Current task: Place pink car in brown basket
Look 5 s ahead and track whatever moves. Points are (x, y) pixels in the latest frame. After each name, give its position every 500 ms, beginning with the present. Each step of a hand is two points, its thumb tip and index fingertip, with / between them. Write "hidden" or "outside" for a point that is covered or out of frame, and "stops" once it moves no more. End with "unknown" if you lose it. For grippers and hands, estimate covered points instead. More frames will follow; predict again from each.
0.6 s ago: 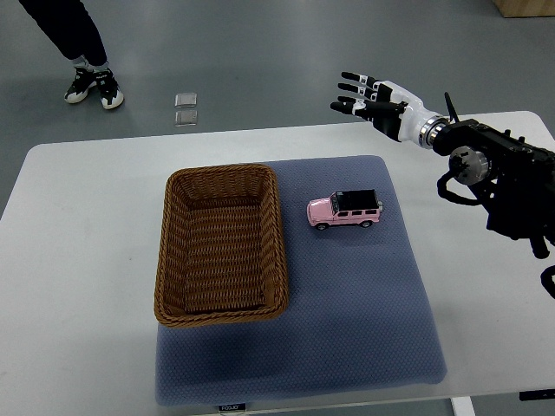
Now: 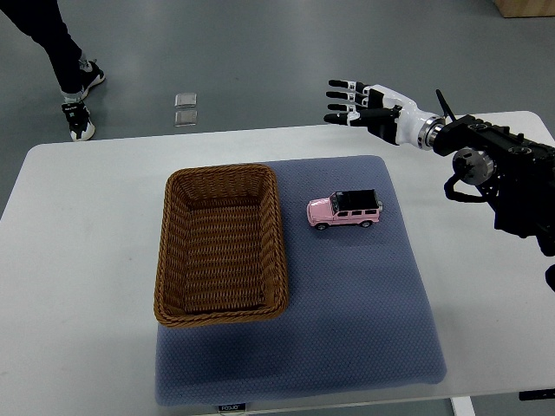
pink toy car: (344, 210) (344, 210) (344, 210) (344, 210) (345, 210) (338, 206) (298, 189) (259, 171) (250, 176) (252, 189) (233, 189)
white and black robot hand: (350, 118)/(324, 118) (360, 152)/(326, 138) (370, 186)/(328, 158) (363, 213)/(328, 180) (346, 226)/(319, 196) (341, 216)/(317, 195) (306, 198)/(279, 178) (272, 180)/(240, 161) (263, 185)/(232, 165) (263, 199)/(234, 178) (245, 197)/(213, 177)

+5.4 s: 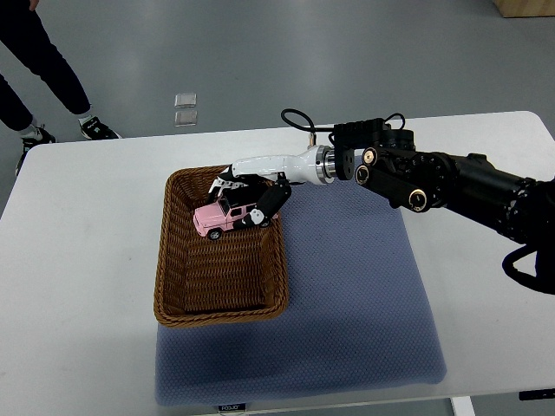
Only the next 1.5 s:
pink toy car: (234, 214) (232, 231) (213, 224) (213, 224)
white and black robot hand: (245, 222)/(213, 200) (252, 225)/(211, 192) (259, 187)/(223, 151) (313, 151)/(285, 146)

